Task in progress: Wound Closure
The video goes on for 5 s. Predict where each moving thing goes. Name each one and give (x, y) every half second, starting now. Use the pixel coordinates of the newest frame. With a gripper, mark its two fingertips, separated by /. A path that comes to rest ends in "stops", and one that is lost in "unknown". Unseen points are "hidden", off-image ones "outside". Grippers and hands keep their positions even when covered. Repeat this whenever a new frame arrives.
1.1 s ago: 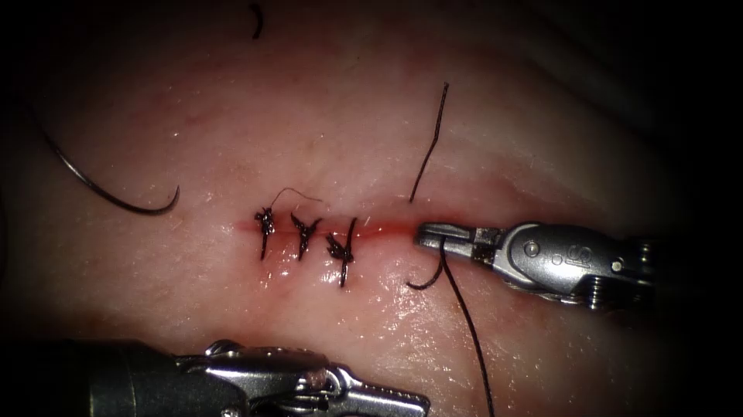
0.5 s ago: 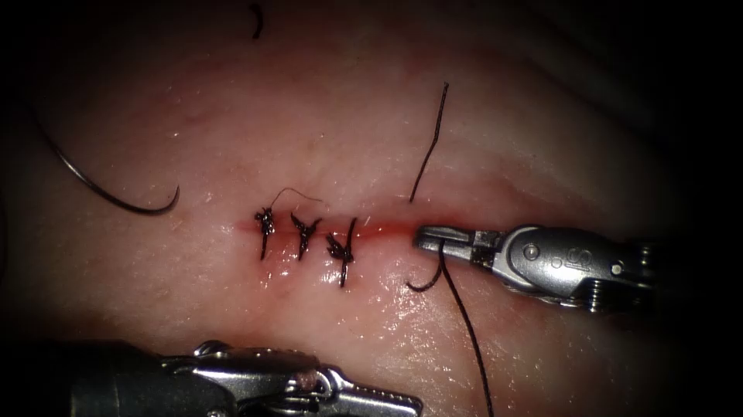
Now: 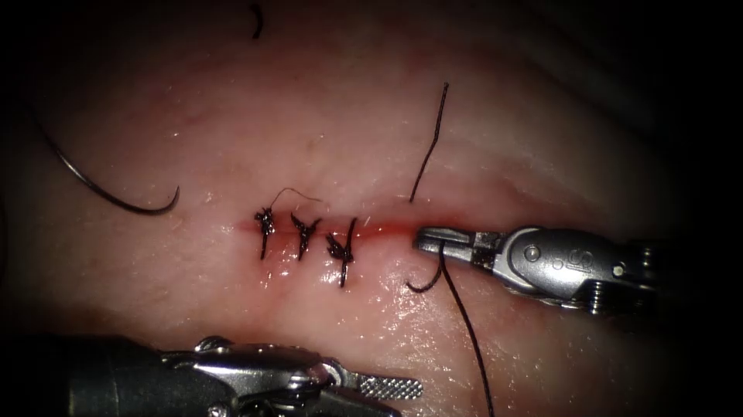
black suture thread: (443, 261) (443, 261) (440, 261) (437, 260) (435, 259) (433, 258) (423, 258) (415, 255) (409, 249) (409, 240) (413, 240)
left gripper: (421, 388)/(404, 415) (452, 377)/(436, 411) (472, 369)/(454, 399) (480, 372)/(467, 394) (487, 377)/(480, 391) (493, 382)/(492, 389) (460, 385)/(460, 390) (434, 383)/(434, 387) (420, 372)/(419, 376) (416, 335)/(417, 338) (423, 338)/(424, 342)
right gripper: (417, 233)/(414, 242) (416, 232)/(414, 242) (415, 234)/(412, 244) (414, 234)/(411, 245) (412, 235)/(410, 246) (411, 235)/(409, 247) (411, 240)/(409, 250) (417, 228)/(410, 264) (427, 205)/(410, 284) (407, 207)/(392, 281) (371, 200)/(360, 273)

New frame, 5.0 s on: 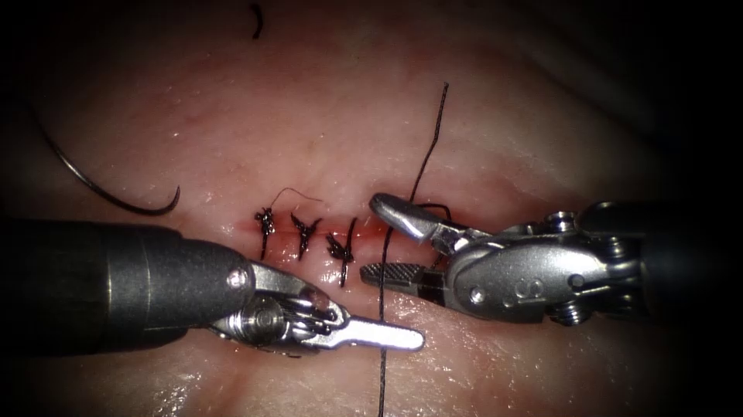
black suture thread: (413, 240) (414, 242) (420, 240) (423, 238) (425, 237) (417, 237) (395, 236) (353, 234) (332, 232) stops
left gripper: (423, 338)/(424, 342) (424, 342)/(425, 345) (404, 374)/(402, 366) (416, 398)/(417, 394) (422, 415)/(425, 415) (401, 413)/(398, 414) (348, 386)/(347, 391) (279, 332)/(277, 339) (236, 289)/(237, 298) (232, 253)/(234, 264) (232, 244)/(234, 255)
right gripper: (371, 200)/(360, 273) (366, 240)/(365, 253) (380, 219)/(377, 233) (382, 204)/(379, 217) (383, 193)/(381, 206) (391, 194)/(387, 217) (426, 183)/(414, 253) (459, 197)/(445, 277) (477, 194)/(467, 245) (480, 176)/(479, 185) (482, 152)/(481, 161)

